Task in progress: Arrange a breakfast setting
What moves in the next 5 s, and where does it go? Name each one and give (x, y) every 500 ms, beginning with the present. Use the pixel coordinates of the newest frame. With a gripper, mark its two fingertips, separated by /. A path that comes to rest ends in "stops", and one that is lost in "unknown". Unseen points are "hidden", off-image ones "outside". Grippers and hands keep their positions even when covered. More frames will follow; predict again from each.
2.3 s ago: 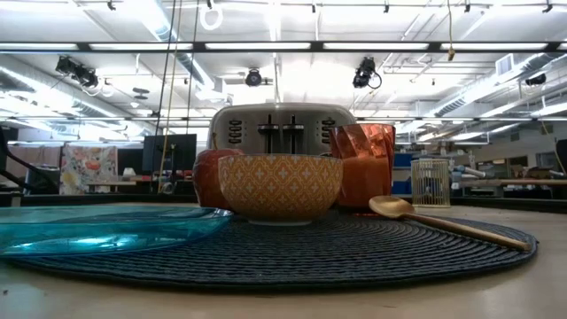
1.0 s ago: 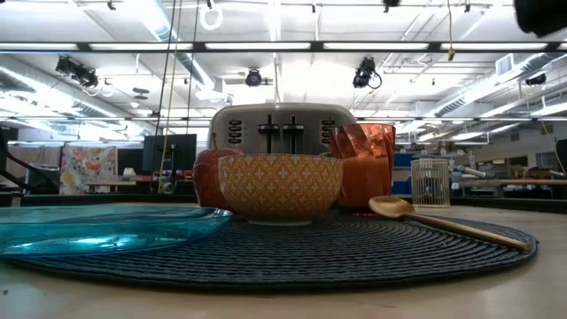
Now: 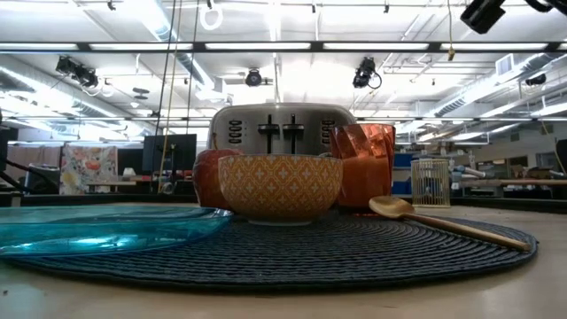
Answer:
pink cereal box: hidden hidden hidden (443, 20) (426, 36) (420, 45) (416, 50) (413, 58) (407, 53) (403, 46) (401, 44)
robot's right gripper: outside outside outside outside/(464, 15) outside/(451, 21) (455, 7)/(451, 39) (446, 8)/(444, 38) (440, 10)/(439, 37) outside/(426, 22) outside/(427, 15) outside/(425, 10)

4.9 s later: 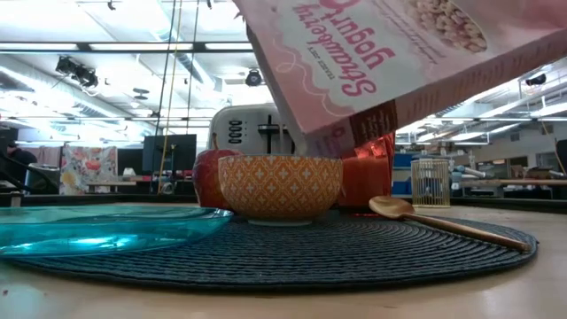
pink cereal box: (402, 44) (394, 44) (381, 49) (378, 47) (376, 46) (381, 47) (389, 51) (399, 58) (387, 53) (374, 50) (370, 47)
robot's right gripper: outside/(426, 11) outside/(421, 5) outside/(418, 0) outside outside outside outside/(418, 11) (416, 6)/(420, 32) outside/(412, 24) outside/(410, 6) outside

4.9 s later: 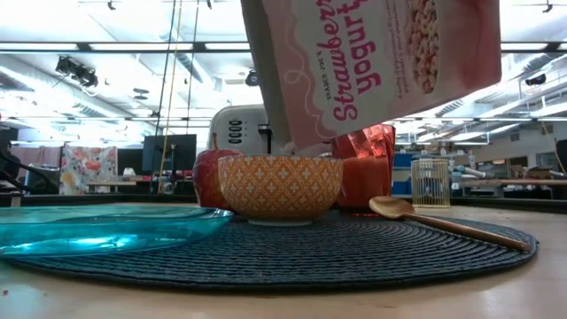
pink cereal box: (370, 48) (370, 45) (386, 48) (393, 52) (394, 54) (388, 51) (380, 49) (369, 47) (361, 45) (362, 44) (367, 44)
robot's right gripper: outside outside outside/(425, 0) outside/(421, 20) outside/(422, 25) outside/(419, 18) outside/(410, 15) outside outside outside outside

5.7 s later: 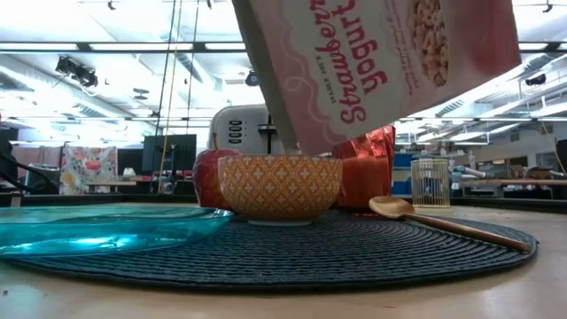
pink cereal box: (374, 44) (393, 44) (415, 43) (426, 28) (467, 7) hidden hidden hidden hidden hidden hidden

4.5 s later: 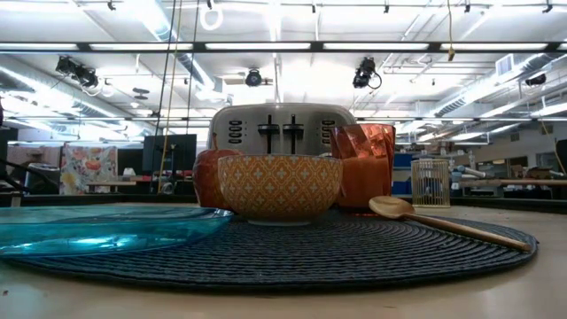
pink cereal box: hidden hidden hidden hidden hidden hidden (254, 6) (148, 32) (121, 39) (109, 47) (161, 58)
robot's left gripper: outside outside outside outside outside outside outside outside outside outside (146, 1)/(146, 1)

